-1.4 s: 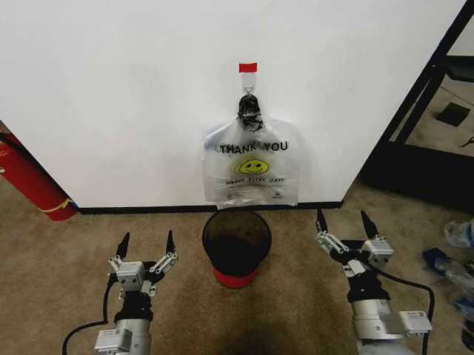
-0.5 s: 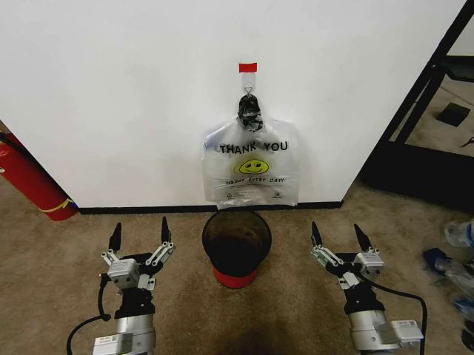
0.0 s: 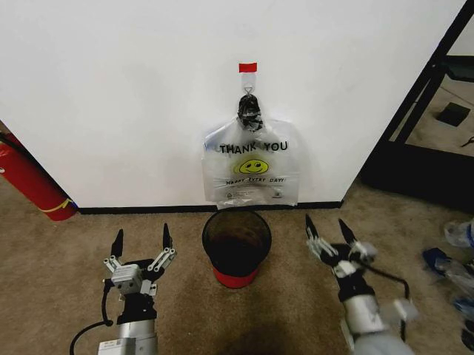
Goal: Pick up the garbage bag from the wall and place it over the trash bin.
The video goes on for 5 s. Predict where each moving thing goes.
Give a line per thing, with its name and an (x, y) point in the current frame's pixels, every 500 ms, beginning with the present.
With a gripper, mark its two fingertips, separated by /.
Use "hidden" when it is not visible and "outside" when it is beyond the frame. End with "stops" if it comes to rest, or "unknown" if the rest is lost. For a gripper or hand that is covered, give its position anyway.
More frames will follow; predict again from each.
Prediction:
translucent smiley plastic bag with blue handles: (251, 159) (251, 159) (251, 159) (251, 159) (251, 159) (251, 159) (251, 159) (250, 158) (251, 158) (255, 164) (261, 173)
robot's left gripper: (124, 231)/(164, 225) (130, 234)/(171, 231) (124, 237)/(166, 232) (123, 235)/(166, 230) (118, 234)/(163, 229) (115, 234)/(161, 228) (117, 233)/(163, 228) (118, 232)/(164, 227) (121, 230)/(167, 225) (128, 228)/(172, 224) (134, 228)/(177, 225)
robot's right gripper: (338, 221)/(309, 219) (299, 167)/(287, 161) (260, 134)/(251, 122) (255, 124)/(249, 112) (253, 118)/(251, 115) (259, 122)/(259, 122) (261, 153)/(261, 153) (259, 173)/(259, 173) (264, 201)/(264, 201) (267, 223)/(267, 223) (274, 238)/(274, 238)

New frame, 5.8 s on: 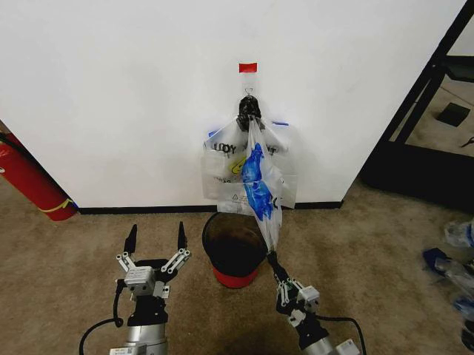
translucent smiley plastic bag with blue handles: (260, 185) (262, 185) (263, 184) (265, 184) (267, 184) (267, 184) (257, 181) (246, 179) (236, 176) (238, 177) (240, 178)
robot's left gripper: (137, 227)/(179, 224) (142, 227)/(183, 225) (195, 210)/(227, 210) (225, 205)/(252, 208) (231, 190)/(258, 191) (237, 191)/(258, 191) (242, 191)/(248, 191) (235, 188)/(235, 188) stops
robot's right gripper: (274, 262)/(273, 262) (273, 272)/(273, 272) (279, 256)/(279, 256) (282, 250)/(282, 250) (285, 249)/(285, 249) (287, 249)/(287, 249) (289, 249)/(289, 249) (292, 245)/(290, 245) (318, 222)/(296, 228) (297, 192)/(268, 208) (268, 183)/(246, 201)

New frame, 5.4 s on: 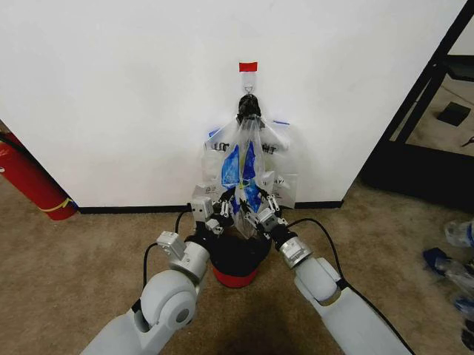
translucent smiley plastic bag with blue handles: (241, 179) (243, 181) (247, 184) (251, 198) (254, 212) (247, 216) (236, 200) (239, 216) (238, 226) (238, 233) (238, 238)
robot's left gripper: (234, 189)/(234, 189) (234, 190)/(234, 190) (222, 193)/(222, 193) (221, 199)/(221, 199) (220, 194)/(220, 194) (213, 199)/(213, 199) (205, 184)/(205, 184) (204, 198)/(204, 198) (200, 218)/(200, 218) (197, 229)/(197, 229) (193, 245)/(193, 245)
robot's right gripper: (255, 189)/(242, 200) (251, 193)/(250, 194) (273, 187)/(273, 187) (291, 212)/(290, 212) (301, 194)/(301, 194) (282, 194)/(282, 194) (271, 186)/(271, 186) (255, 210)/(255, 210) (282, 225)/(282, 225) (290, 238)/(290, 238) (289, 248)/(289, 248)

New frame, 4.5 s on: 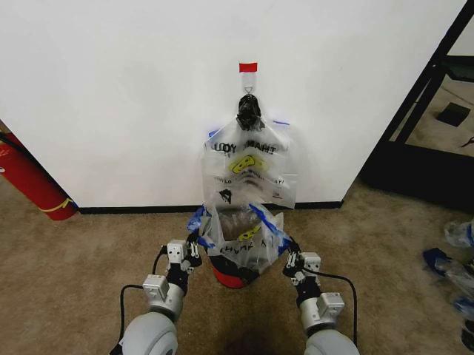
translucent smiley plastic bag with blue handles: (238, 233) (238, 238) (236, 240) (237, 244) (236, 245) (236, 245) (239, 245) (243, 246) stops
robot's left gripper: (197, 229)/(197, 229) (193, 245)/(193, 245) (191, 251)/(191, 251) (191, 257)/(191, 257) (188, 262)/(188, 262) (193, 259)/(194, 259) (186, 256)/(197, 259) (180, 265)/(209, 272) (178, 259)/(210, 266) (192, 241)/(217, 238) (173, 227)/(199, 223)
robot's right gripper: (290, 238)/(290, 238) (289, 248)/(289, 248) (287, 250)/(287, 250) (284, 253)/(284, 253) (284, 252)/(284, 252) (285, 244)/(285, 244) (297, 244)/(290, 243) (312, 242)/(289, 247) (321, 245)/(293, 254) (314, 242)/(285, 251) (309, 236)/(280, 244)

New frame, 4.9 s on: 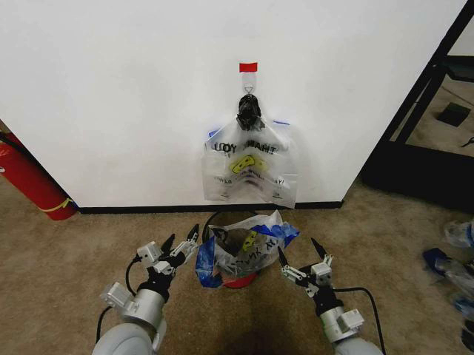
translucent smiley plastic bag with blue handles: (244, 247) (244, 247) (244, 247) (245, 244) (249, 232) (239, 234) (241, 238) (246, 242) (247, 247) stops
black and red trash bin: (237, 248) (237, 248) (237, 248) (236, 245) (233, 236) (223, 246) (226, 251) (231, 253) (232, 256) stops
robot's left gripper: (174, 234)/(197, 226) (186, 204)/(212, 205) (211, 202)/(230, 206) (220, 212)/(228, 214) (218, 210)/(218, 210) (194, 223)/(195, 223) (198, 235)/(198, 235) (205, 242)/(206, 241) (200, 241)/(213, 238) (177, 229)/(205, 225) (185, 227)/(214, 227)
robot's right gripper: (309, 239)/(280, 247) (335, 237)/(303, 244) (363, 243)/(326, 247) (363, 239)/(327, 241) (362, 240)/(326, 240) (353, 241)/(319, 242) (341, 240)/(307, 243) (339, 243)/(305, 246) (340, 241)/(305, 244) (335, 234)/(301, 236) (301, 222)/(273, 231)

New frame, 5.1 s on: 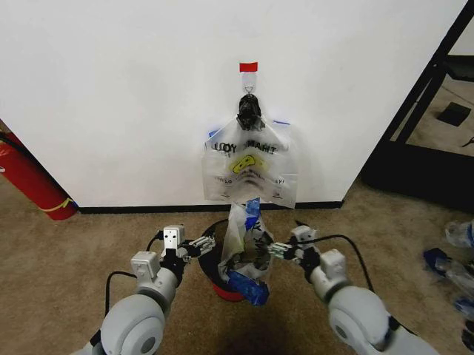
translucent smiley plastic bag with blue handles: (247, 251) (247, 251) (247, 251) (250, 249) (254, 245) (258, 241) (262, 240) (266, 242) (267, 242) (263, 244) (258, 245)
black and red trash bin: (232, 258) (232, 258) (232, 258) (234, 256) (239, 253) (243, 249) (247, 248) (251, 249) (253, 250) (252, 253) (251, 257)
robot's left gripper: (184, 226)/(213, 226) (182, 224)/(212, 225) (181, 222)/(211, 224) (180, 222)/(211, 223) (182, 223)/(213, 224) (204, 208)/(236, 218) (246, 198)/(273, 223) (255, 201)/(275, 219) (262, 211)/(268, 216) (254, 208)/(254, 208) (220, 206)/(220, 206)
robot's right gripper: (294, 222)/(267, 232) (281, 237)/(254, 242) (274, 243)/(253, 246) (265, 250)/(258, 251) (263, 248)/(263, 248) (273, 233)/(273, 233) (275, 233)/(275, 233) (281, 234)/(281, 234) (283, 235)/(283, 235) (285, 238)/(284, 238) (281, 240)/(281, 240)

